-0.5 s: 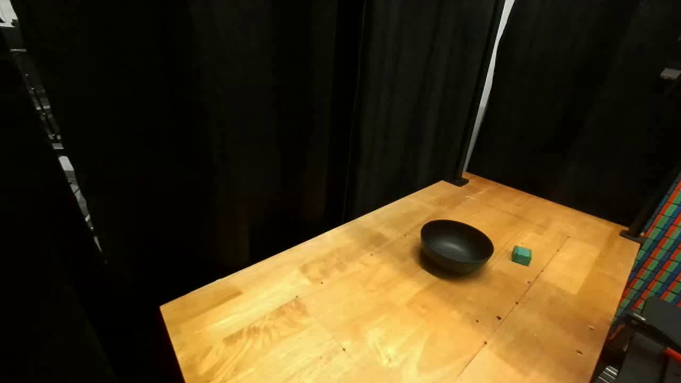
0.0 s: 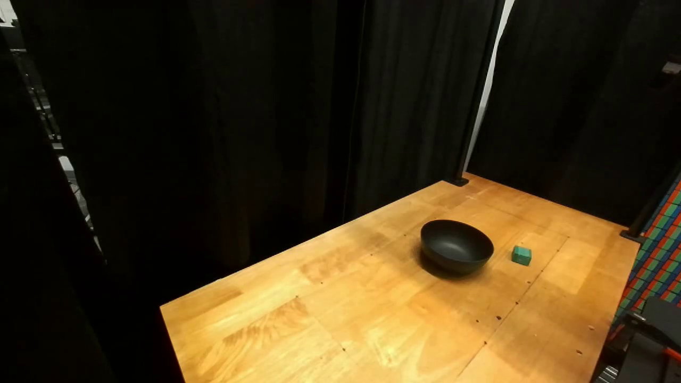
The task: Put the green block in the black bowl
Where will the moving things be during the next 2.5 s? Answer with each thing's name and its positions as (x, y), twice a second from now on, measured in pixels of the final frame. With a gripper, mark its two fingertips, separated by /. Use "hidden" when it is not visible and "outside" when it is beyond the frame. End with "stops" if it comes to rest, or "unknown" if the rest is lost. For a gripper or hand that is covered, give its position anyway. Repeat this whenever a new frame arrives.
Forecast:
gripper: (666, 79)/(654, 91) (598, 152)/(575, 163) (571, 214)/(546, 224) (554, 245)/(527, 250) (537, 252)/(512, 257) (529, 256)/(516, 258)

